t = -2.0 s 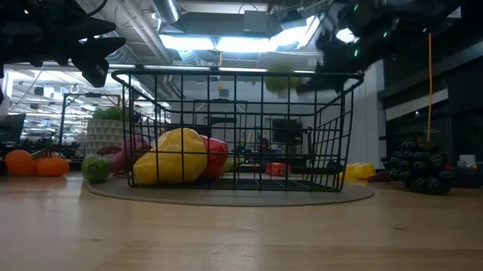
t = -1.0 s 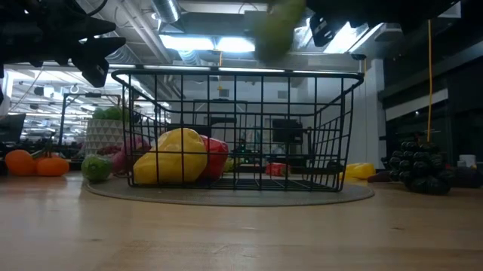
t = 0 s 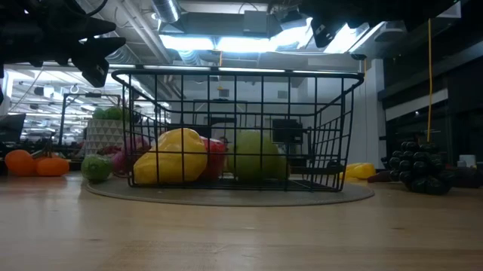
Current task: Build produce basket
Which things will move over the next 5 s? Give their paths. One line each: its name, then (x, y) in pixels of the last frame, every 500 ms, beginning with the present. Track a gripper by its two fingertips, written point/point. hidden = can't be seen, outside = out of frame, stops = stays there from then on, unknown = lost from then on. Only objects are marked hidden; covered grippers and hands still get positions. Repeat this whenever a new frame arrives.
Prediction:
dark grape bunch: (420, 167) (420, 167) (420, 167) (420, 167) (420, 167) (420, 167) (420, 167) (420, 166) (406, 153) (371, 98) (335, 44)
robot's right gripper: (301, 17)/(299, 19) (291, 37)/(291, 39) (321, 34)/(322, 40) (356, 34)/(355, 40) (379, 75)/(375, 86) (402, 137)/(405, 145) (397, 168)/(406, 172) (389, 180)/(396, 181) (360, 158)/(360, 158) (343, 92)/(343, 92) (301, 27)/(301, 28)

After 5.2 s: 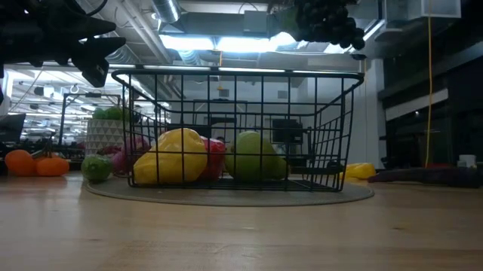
dark grape bunch: (321, 22) (304, 23) (308, 28) (301, 121) (298, 159) stops
robot's right gripper: (296, 15)/(296, 17) (281, 16)/(281, 18) (282, 19)/(281, 22) outside/(280, 1) outside/(282, 3) (307, 32)/(308, 35) (378, 62)/(379, 65) (379, 63)/(380, 65) (378, 68)/(380, 70) (370, 83)/(372, 83) (386, 88)/(388, 84)

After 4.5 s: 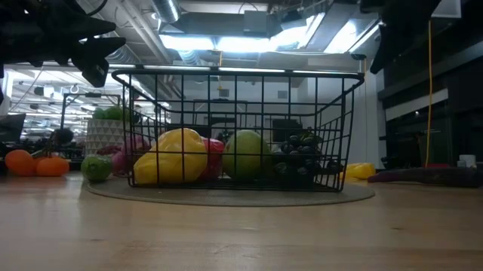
long purple eggplant: (429, 177) (429, 177) (429, 177) (429, 177) (429, 177) (429, 177) (431, 177) (433, 177) (399, 150) (320, 80) (278, 54)
robot's right gripper: (370, 84)/(371, 83) (386, 88)/(389, 84) (396, 100)/(399, 100) (387, 133)/(390, 133) (389, 164)/(391, 164) (380, 170)/(383, 170) (391, 191)/(392, 189) (391, 196)/(393, 195) (360, 167)/(360, 167) (292, 79)/(292, 79) outside/(246, 1)

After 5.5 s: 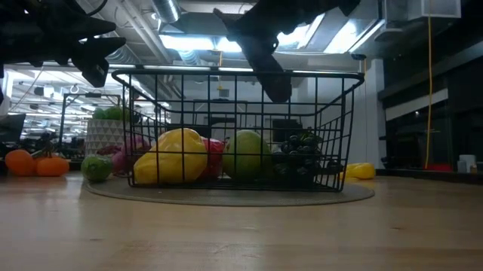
long purple eggplant: (260, 58) (265, 75) (217, 133) (215, 138) stops
robot's right gripper: (230, 42)/(229, 45) (232, 60)/(231, 63) (234, 48)/(230, 60) (233, 47)/(230, 60) (244, 53)/(244, 64) (304, 73)/(311, 71) (329, 94)/(338, 91) (334, 118)/(346, 117) (343, 150)/(353, 147) (349, 158)/(357, 153) (347, 160)/(358, 160)

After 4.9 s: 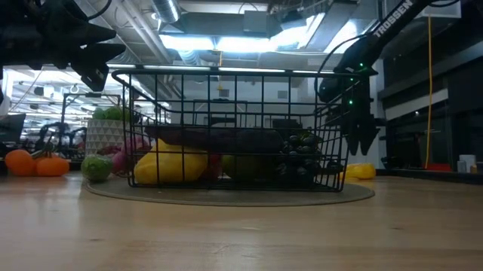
yellow banana: (351, 171) (351, 171) (352, 171) (359, 167) (355, 140) (337, 88) (317, 37) (291, 37) (281, 41) (276, 99) (273, 143)
robot's right gripper: (348, 160)/(359, 160) (341, 158)/(352, 158) (346, 177)/(357, 176) (349, 183)/(355, 182) (342, 153)/(346, 153) (301, 75)/(300, 81) (273, 7)/(266, 17) (254, 22)/(248, 31) (251, 28)/(247, 37) (255, 27)/(248, 43) (257, 28)/(248, 43)

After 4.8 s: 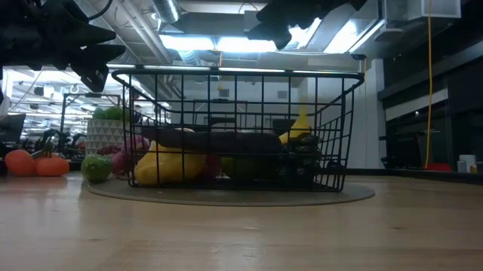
robot's right gripper: (257, 29)/(248, 44) (253, 22)/(245, 37) (245, 51)/(250, 56) (275, 89)/(286, 90) (270, 133)/(282, 136) (267, 153)/(280, 156) (266, 166)/(279, 167) (270, 175)/(282, 175) (273, 175)/(278, 175) (251, 145)/(256, 145) (225, 103)/(228, 106)

